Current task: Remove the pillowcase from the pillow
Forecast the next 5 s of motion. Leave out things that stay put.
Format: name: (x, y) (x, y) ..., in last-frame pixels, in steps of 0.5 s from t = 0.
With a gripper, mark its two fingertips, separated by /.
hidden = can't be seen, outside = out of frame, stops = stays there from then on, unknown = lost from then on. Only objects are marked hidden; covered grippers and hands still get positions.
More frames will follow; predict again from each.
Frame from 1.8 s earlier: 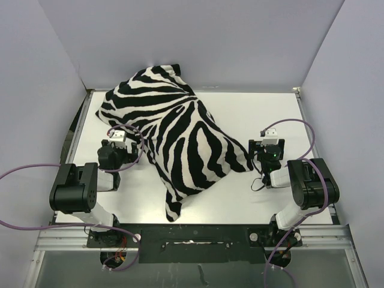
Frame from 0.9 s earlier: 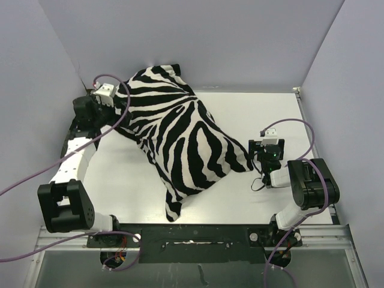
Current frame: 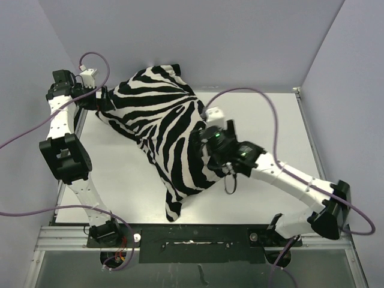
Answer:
zebra-striped and grey pillowcase: (173, 133) (173, 133) (185, 126) (185, 126) (182, 129) (182, 130) (183, 131) (175, 138) (171, 168) (180, 168) (187, 162)
robot's left gripper: (99, 105)/(115, 107) (105, 112)/(119, 113) (127, 114)/(130, 115) (128, 139)/(128, 139) (109, 149)/(122, 157) (113, 156)/(125, 163) (116, 160)/(116, 160) (101, 138)/(101, 139) (78, 103)/(79, 103) (109, 114)/(109, 114) (108, 111)/(125, 116)
robot's right gripper: (200, 144)/(224, 137) (169, 194)/(186, 180) (197, 174)/(213, 168) (222, 169)/(245, 167) (237, 182)/(260, 182) (229, 173)/(249, 173) (240, 176)/(241, 176) (247, 169)/(248, 169) (263, 144)/(265, 144) (263, 133)/(265, 133) (263, 121)/(281, 124)

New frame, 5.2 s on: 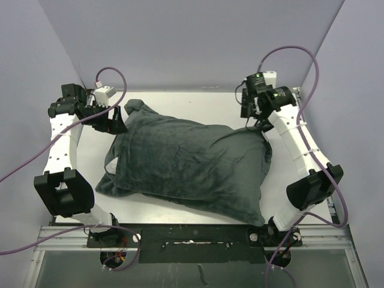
zebra-striped and grey pillowcase: (187, 162) (187, 163) (187, 163) (187, 164) (188, 165) (189, 166) (192, 169) (194, 164) (175, 134) (175, 114) (193, 88)
white pillow: hidden hidden hidden hidden hidden (188, 164) (191, 168) (190, 160) (173, 130) (173, 111) (189, 94)
robot's left gripper: (115, 127)/(128, 131) (118, 142)/(127, 144) (110, 141)/(120, 143) (125, 140)/(137, 146) (127, 141)/(139, 147) (105, 140)/(114, 144) (120, 144)/(123, 145) (124, 107)/(124, 107) (122, 57)/(122, 57) (165, 62)/(165, 62) (178, 84)/(179, 85)
robot's right gripper: (249, 116)/(274, 117) (184, 141)/(206, 131) (185, 154)/(205, 147) (185, 155)/(206, 150) (185, 156)/(206, 152) (186, 158)/(206, 154) (189, 161)/(210, 157) (203, 168)/(225, 163) (212, 214)/(230, 202) (188, 191)/(206, 181) (162, 157)/(179, 147)

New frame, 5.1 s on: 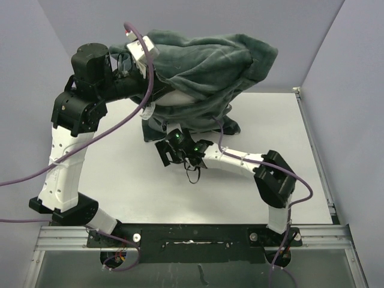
zebra-striped and grey pillowcase: (195, 84) (193, 89) (200, 89) (196, 92) (197, 93) (200, 96) (201, 96) (200, 96) (200, 96) (200, 95) (199, 90)
white pillow: (191, 91) (190, 95) (195, 96) (193, 99) (194, 100) (196, 104) (196, 104) (196, 104) (196, 104) (196, 102) (195, 97)
robot's left gripper: (176, 86)/(176, 87) (168, 86)/(168, 87) (179, 91)/(179, 91) (175, 82)/(176, 83) (177, 82)/(177, 83) (184, 88)/(185, 89) (187, 89)/(187, 90) stops
robot's right gripper: (164, 158)/(182, 148) (174, 154)/(202, 146) (184, 118)/(214, 120) (213, 127)/(235, 133) (227, 131)/(249, 139) (183, 175)/(207, 150) (175, 125)/(198, 96) (174, 134)/(188, 104) (172, 142)/(183, 111) (166, 125)/(174, 95) (180, 111)/(191, 81)

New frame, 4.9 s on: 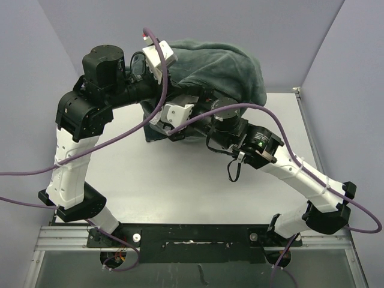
zebra-striped and grey pillowcase: (200, 90) (197, 90) (196, 99) (199, 112) (202, 116) (201, 117) (194, 127) (191, 145) (197, 123) (199, 120) (195, 121)
white pillow: (196, 97) (194, 96) (191, 104) (192, 117) (194, 121) (195, 128) (178, 136) (166, 151) (181, 127) (187, 123) (186, 123)
robot's left gripper: (185, 90)/(185, 91) (184, 91)/(185, 92) (177, 93)/(178, 94) (168, 89)/(168, 90) (166, 75)/(166, 75) (163, 64)/(164, 65) (163, 81)/(163, 82) (183, 99)/(184, 101) (143, 68)/(162, 93) (140, 104)/(152, 137) (149, 100)/(158, 133)
robot's right gripper: (176, 113)/(186, 84) (175, 110)/(185, 81) (181, 101)/(182, 99) (187, 124)/(189, 121) (196, 132)/(198, 130) (211, 142)/(214, 140) (201, 153)/(203, 150) (149, 187)/(150, 184) (163, 148)/(165, 145) (166, 144)/(169, 142) (161, 148)/(163, 145)

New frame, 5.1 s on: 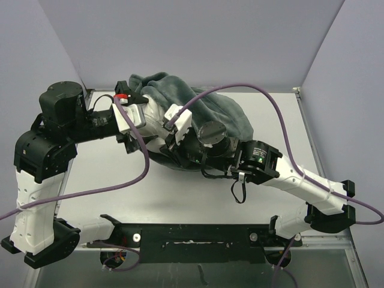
zebra-striped and grey pillowcase: (194, 121) (194, 121) (197, 119) (197, 117) (198, 117) (198, 117) (193, 123) (188, 124) (181, 123) (178, 121) (179, 119)
white pillow: (186, 123) (187, 122) (188, 123) (188, 121) (190, 121) (192, 122) (192, 121) (188, 109) (181, 93) (178, 91) (178, 87)
robot's left gripper: (150, 102)/(159, 135) (159, 123)/(160, 126) (160, 120)/(161, 121) (159, 114)/(160, 115) (160, 114)/(161, 116) (152, 125)/(152, 128) (151, 109)/(152, 111) (146, 72)/(148, 73) (135, 59)/(137, 60) (136, 56)/(138, 57) (137, 53)/(139, 54)
robot's right gripper: (161, 148)/(163, 145) (162, 148)/(169, 138) (202, 117)/(219, 107) (210, 111)/(214, 108) (229, 83)/(233, 81) (247, 82)/(249, 82) (245, 114)/(247, 114) (237, 102)/(259, 97) (243, 133)/(266, 126) (209, 147)/(225, 132) (212, 138)/(213, 137)

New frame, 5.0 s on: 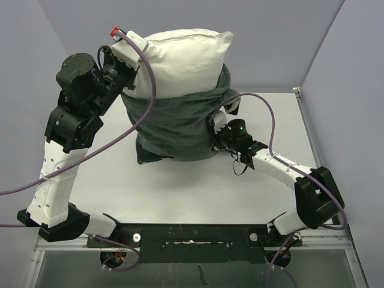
zebra-striped and grey pillowcase: (179, 119) (184, 125) (176, 127) (160, 127) (147, 125) (142, 124) (141, 122) (144, 120) (151, 128) (161, 144) (172, 148)
white pillow: (178, 88) (179, 85) (168, 88) (148, 94) (132, 98) (125, 101) (123, 103) (126, 105) (133, 116) (143, 133) (147, 129)
robot's left gripper: (137, 53)/(139, 55) (132, 34)/(135, 35) (137, 44)/(138, 46) (84, 45)/(86, 46) (66, 57)/(68, 58) (59, 68)/(61, 68) (57, 70)/(59, 71) (61, 61)/(63, 61) (58, 69)/(60, 70) (76, 99)/(77, 100) (83, 95)/(85, 96)
robot's right gripper: (211, 137)/(213, 135) (235, 140)/(236, 140) (239, 149)/(246, 149) (219, 145)/(235, 138) (169, 203)/(179, 188) (160, 196)/(170, 183) (174, 188)/(175, 188) (216, 183)/(217, 184) (239, 180)/(241, 181) (226, 183)/(238, 183) (231, 130)/(250, 134)

